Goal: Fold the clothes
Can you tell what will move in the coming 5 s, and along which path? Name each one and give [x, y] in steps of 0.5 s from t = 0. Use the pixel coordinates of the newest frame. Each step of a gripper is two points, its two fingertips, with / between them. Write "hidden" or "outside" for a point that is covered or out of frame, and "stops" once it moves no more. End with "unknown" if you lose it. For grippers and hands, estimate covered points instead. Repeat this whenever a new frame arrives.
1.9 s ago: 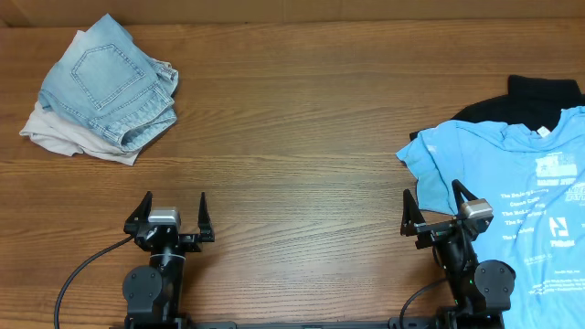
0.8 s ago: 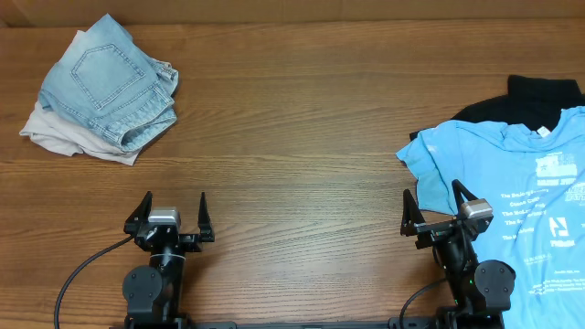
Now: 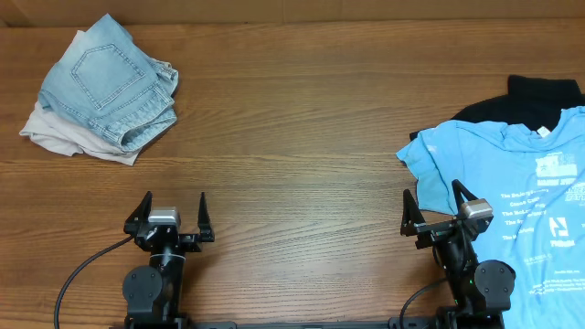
robot's left gripper: [151, 194]/[201, 194] [152, 192]/[202, 195] [146, 177]/[204, 187] [133, 118]/[192, 124] [163, 116]/[213, 118] [164, 119]/[214, 121] [162, 121]/[213, 123] [150, 113]/[203, 115] [151, 120]/[204, 122] stops
robot's right gripper: [407, 192]/[453, 182] [407, 192]/[453, 182] [421, 185]/[466, 176] [423, 122]/[472, 129] [431, 109]/[461, 128] [439, 124]/[455, 139] [467, 140]/[467, 140] [433, 99]/[450, 111] [440, 116]/[458, 132] [449, 131]/[453, 134] [465, 134]/[465, 134]

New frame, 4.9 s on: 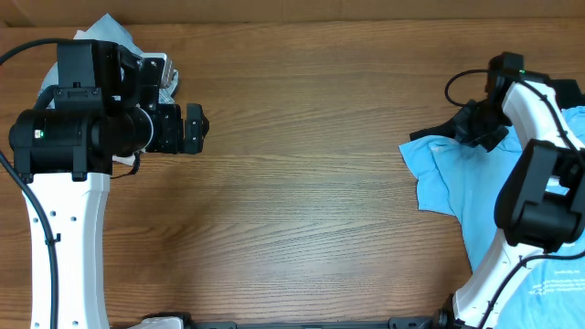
light blue printed t-shirt: [519, 209] [501, 190] [402, 232] [402, 232] [402, 232] [402, 232] [400, 229] [352, 172] [327, 151] [322, 150] [322, 150]
robot's left gripper: [153, 123]/[205, 124] [81, 91]/[143, 80] [49, 75]/[120, 65] [244, 73]/[275, 91] [371, 111]/[382, 125] [368, 120]/[386, 145] [375, 143]/[375, 143] [274, 47]/[274, 47] [198, 76]/[225, 71] [209, 71]/[236, 75] [198, 146]/[229, 148]
robot's right gripper: [461, 142]/[462, 142] [402, 79]/[402, 79] [218, 219]/[244, 191] [423, 49]/[461, 73] [456, 79]/[489, 109] [455, 85]/[490, 115] [454, 86]/[490, 116] [454, 90]/[490, 120] [442, 99]/[481, 130] [428, 106]/[458, 127] [444, 138]/[444, 139]

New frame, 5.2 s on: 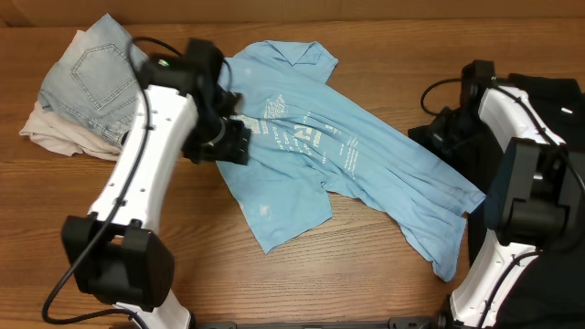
light blue printed t-shirt: [322, 150] [322, 150] [320, 152] [310, 160] [300, 169] [290, 178] [280, 185] [278, 186] [295, 171] [338, 140] [338, 140]
black shirt: [526, 194] [537, 198] [541, 201] stops
robot's left gripper: [217, 160]/[250, 163] [236, 193]/[269, 198] [240, 199]/[272, 204] [230, 225]/[269, 227] [251, 221]/[251, 220] [130, 228]/[131, 228] [110, 234]/[110, 234] [110, 234]/[110, 234] [121, 222]/[126, 217] [152, 199]/[174, 188] [199, 186]/[200, 186]
robot's right gripper: [438, 149]/[438, 149] [534, 170]/[535, 171] [539, 108]/[545, 123] [496, 97]/[504, 111] [491, 107]/[504, 124] [448, 137]/[464, 151] [427, 168]/[448, 182] [414, 166]/[417, 168] [457, 60]/[458, 60] [454, 85]/[488, 108] [437, 180]/[438, 181]

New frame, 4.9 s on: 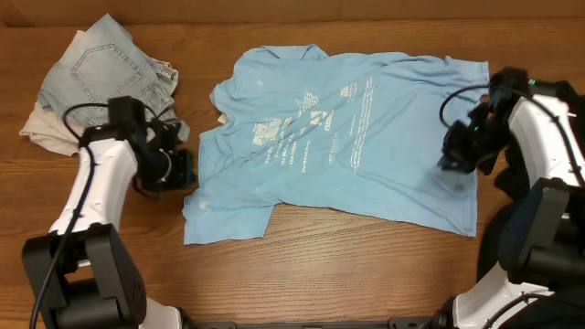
light blue printed t-shirt: [338, 140] [338, 140] [338, 140] [338, 140] [338, 140] [338, 140] [338, 140] [321, 149] [304, 157] stops
robot's left gripper: [192, 178]/[193, 178] [207, 209]/[207, 209] [212, 226]/[214, 225] [207, 204]/[228, 197] [208, 213]/[208, 213] [174, 214]/[197, 203] [205, 209]/[213, 207] [144, 220]/[144, 220] stops
robot's right gripper: [440, 163]/[443, 165] [446, 207]/[446, 207] [458, 232]/[458, 232] [462, 185]/[480, 199] [455, 178]/[474, 193] [453, 176]/[475, 193] [452, 175]/[474, 193] [444, 187]/[465, 204] [415, 186]/[429, 195] [418, 182]/[427, 188] [419, 181]/[426, 185]

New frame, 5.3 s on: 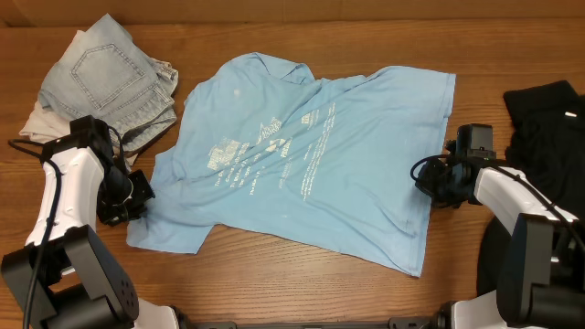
robot's left gripper: [143, 216]/[144, 216] [143, 216]/[144, 215] [138, 218]/[149, 212] [136, 216]/[159, 203] [149, 167]/[172, 157] [189, 141]/[215, 142] [200, 138]/[227, 142] stops
robot's right gripper: [420, 185]/[422, 186] [426, 179]/[426, 179] [455, 171]/[459, 175] [434, 176]/[445, 185] [424, 168]/[436, 176] [422, 162]/[430, 169] [444, 157]/[449, 161] [427, 159]/[434, 165] [425, 166]/[433, 172] [434, 171]/[443, 178] [426, 172]/[429, 174]

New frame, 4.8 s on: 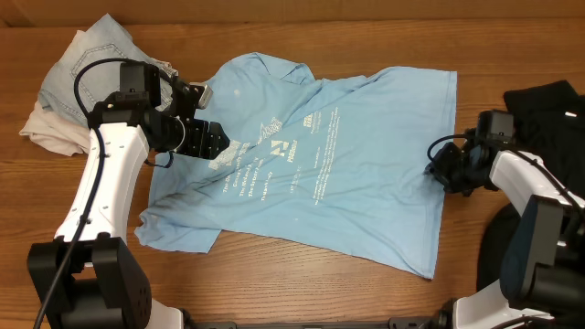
light blue printed t-shirt: [304, 161] [306, 160] [307, 160] [307, 160] [317, 166] [322, 168] [304, 159] [299, 156] [303, 156] [319, 157] [318, 157]
robot's left gripper: [199, 138]/[227, 142] [199, 138]/[228, 143] [199, 137]/[228, 142] [211, 113]/[212, 113] [215, 118]/[228, 120] [239, 118]/[239, 118] [199, 102]/[200, 102] [178, 51]/[202, 50] [159, 71]/[196, 70] [123, 118]/[176, 111] [144, 195]/[187, 178]
robot's right gripper: [428, 168]/[436, 176] [441, 163]/[441, 163] [452, 146]/[461, 155] [418, 174]/[418, 174] [448, 207]/[448, 207] [454, 177]/[454, 178] [424, 177]/[426, 178] [425, 170]/[425, 171] [432, 170]/[432, 170] [452, 160]/[460, 167] [439, 187]/[452, 200]

